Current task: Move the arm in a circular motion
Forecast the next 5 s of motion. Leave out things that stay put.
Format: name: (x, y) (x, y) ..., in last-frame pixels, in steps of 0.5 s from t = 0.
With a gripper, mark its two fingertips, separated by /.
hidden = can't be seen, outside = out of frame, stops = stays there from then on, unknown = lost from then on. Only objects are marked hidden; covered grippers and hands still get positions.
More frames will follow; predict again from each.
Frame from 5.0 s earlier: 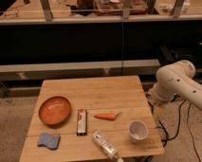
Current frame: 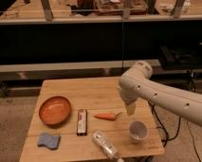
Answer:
robot's right gripper: (128, 112)/(118, 90) (122, 122)/(110, 99) (113, 119)/(99, 97) (110, 103)/(96, 85) (112, 102)/(99, 83) (125, 106)/(113, 86) (120, 112)/(105, 92) (117, 113)/(100, 95) (107, 105)/(91, 89) (114, 106)/(98, 89) (116, 108)/(99, 91)

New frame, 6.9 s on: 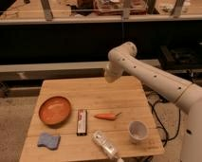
robot's right gripper: (108, 81)/(106, 80) (120, 79)/(119, 78) (133, 89)/(132, 88) (141, 107)/(140, 106) (129, 112)/(128, 111) (104, 112)/(103, 111) (92, 100)/(90, 99) (102, 90)/(101, 89) (123, 91)/(122, 90) (137, 105)/(136, 104) (139, 119)/(138, 118)

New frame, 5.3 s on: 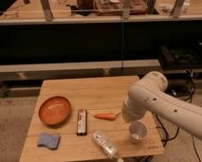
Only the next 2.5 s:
robot's right gripper: (126, 119)/(125, 117) (100, 111)/(99, 110) (86, 92)/(85, 91) (97, 88)/(96, 87) (120, 90)/(119, 89) (139, 102)/(138, 101)

